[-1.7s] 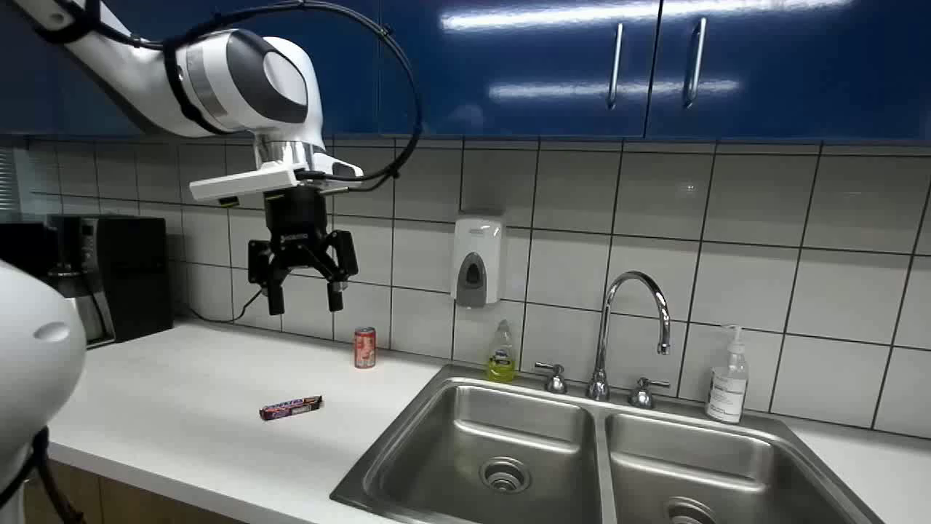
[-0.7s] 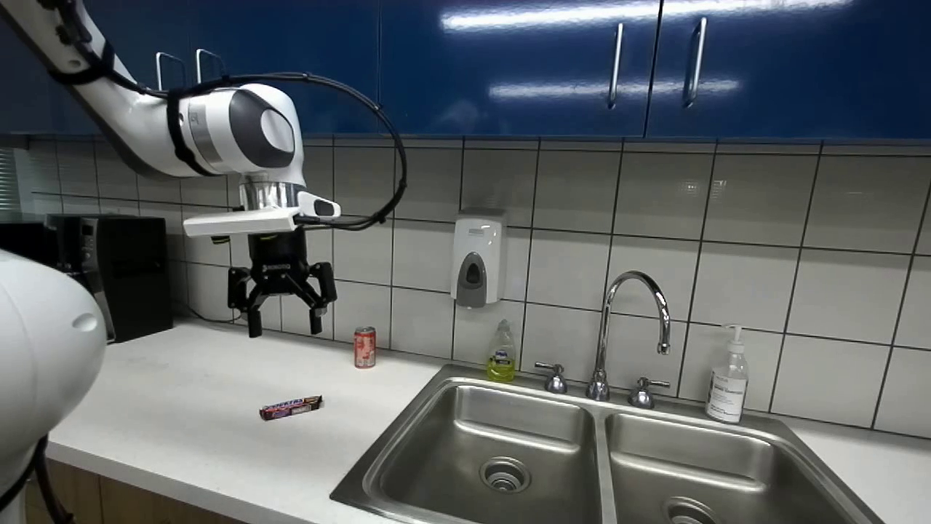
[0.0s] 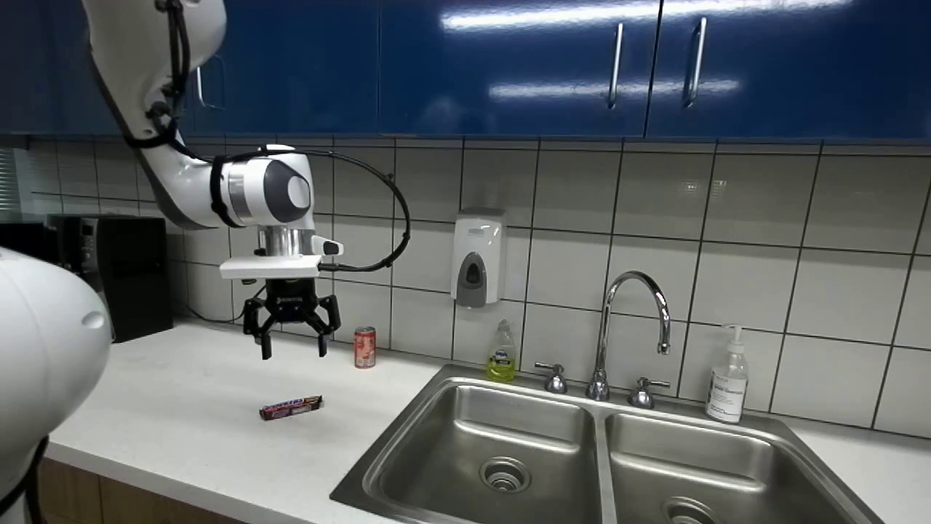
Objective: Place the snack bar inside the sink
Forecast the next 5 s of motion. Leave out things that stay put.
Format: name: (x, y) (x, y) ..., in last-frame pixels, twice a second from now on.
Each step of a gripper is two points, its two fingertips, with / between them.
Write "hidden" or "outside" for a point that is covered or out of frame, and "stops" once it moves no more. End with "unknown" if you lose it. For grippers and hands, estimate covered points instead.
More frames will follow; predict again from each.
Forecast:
gripper: (322, 355)/(270, 359) (312, 372)/(262, 375) (305, 384)/(256, 387) (297, 391)/(250, 393) (297, 393)/(249, 395) (297, 395)/(250, 395) (294, 399)/(254, 394) (294, 402)/(263, 392) (296, 406)/(272, 395) (294, 409)/(277, 396) (297, 410)/(284, 396)

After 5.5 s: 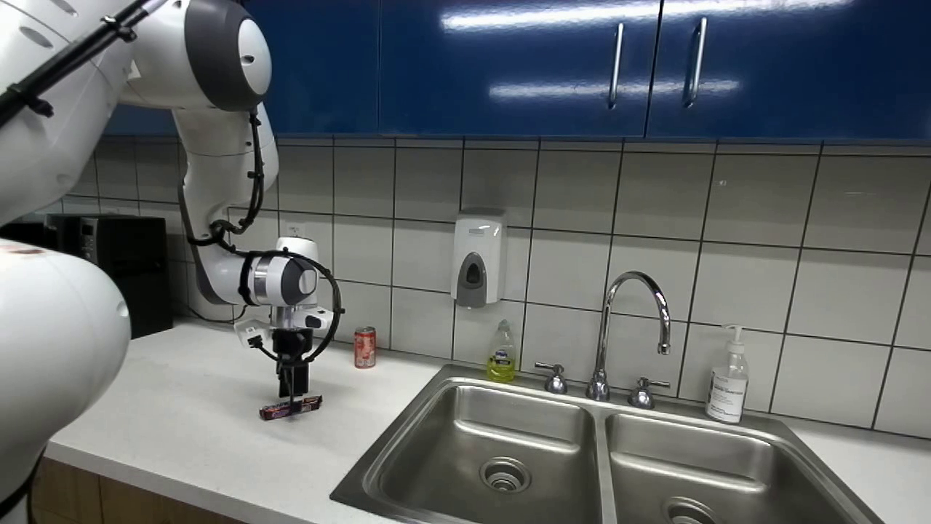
brown wrapped snack bar: (291, 408) (291, 408) (291, 409) (291, 408) (294, 396) (302, 390) (336, 391) (383, 400) (431, 415) (463, 445) (477, 482)
gripper: (297, 411)/(284, 397) (295, 415)/(284, 402) (292, 414)/(287, 409) (292, 414)/(288, 409) (294, 402)/(289, 398) (303, 394)/(295, 391) (337, 395)/(327, 392) (388, 404)/(378, 401) (439, 418)/(428, 414) (471, 448)/(461, 443) (486, 491)/(475, 485)

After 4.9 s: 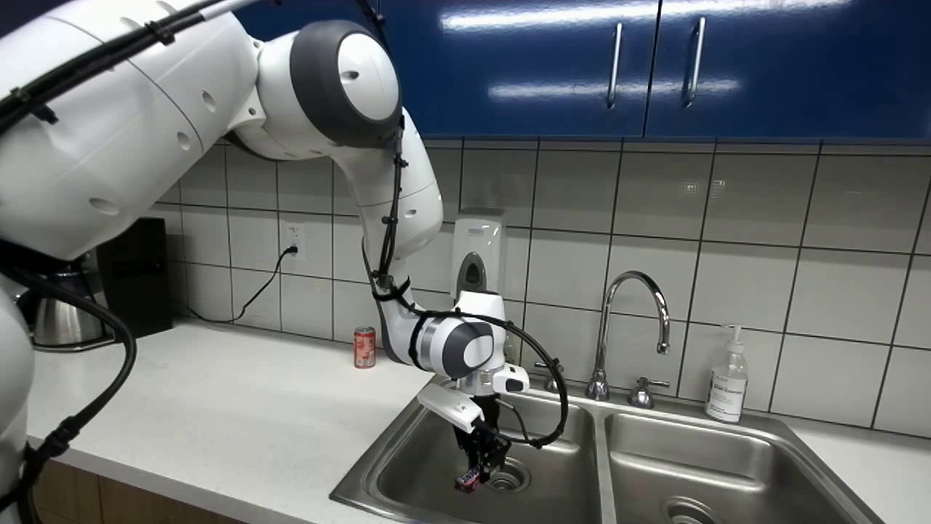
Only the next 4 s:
brown wrapped snack bar: (476, 475) (481, 502) stops
gripper: (484, 480)/(474, 474) (487, 513)/(477, 506) (494, 513)/(476, 502) (501, 501)/(468, 481) (501, 469)/(468, 452) (478, 440)/(441, 431) (445, 431)/(404, 424) (402, 431)/(356, 424) (363, 431)/(313, 425)

